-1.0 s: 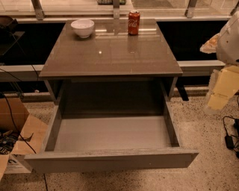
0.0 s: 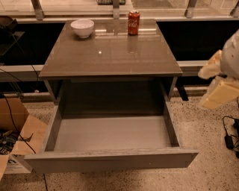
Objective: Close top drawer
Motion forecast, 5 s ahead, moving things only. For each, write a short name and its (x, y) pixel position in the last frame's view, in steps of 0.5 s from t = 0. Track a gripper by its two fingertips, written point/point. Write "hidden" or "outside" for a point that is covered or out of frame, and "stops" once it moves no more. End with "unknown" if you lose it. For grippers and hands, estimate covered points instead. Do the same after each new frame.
robot gripper with yellow fingers: (199, 75)/(200, 107) (200, 109)/(200, 117) (200, 121)/(201, 126) (199, 131)/(201, 136) (196, 145)/(198, 150) (190, 159)/(192, 163) (188, 163)/(190, 168) (186, 167)/(188, 172) (179, 169)/(181, 173) (168, 161)/(169, 166) (161, 155)/(162, 159)

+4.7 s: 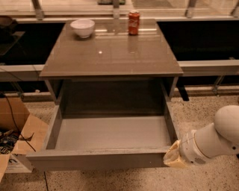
grey top drawer: (112, 120) (112, 117) (112, 115) (111, 111) (111, 108) (111, 106) (112, 103) (112, 100) (113, 95) (113, 90) (112, 87)
robot gripper with yellow fingers: (164, 159)/(165, 163) (160, 153)/(161, 157) (156, 147)/(157, 151) (153, 143)/(154, 147) (150, 140)/(150, 144) (147, 137)/(148, 141) (146, 135)/(146, 138) (146, 126)/(146, 149) (146, 116)/(147, 151) (146, 108)/(147, 148) (146, 103)/(145, 144)

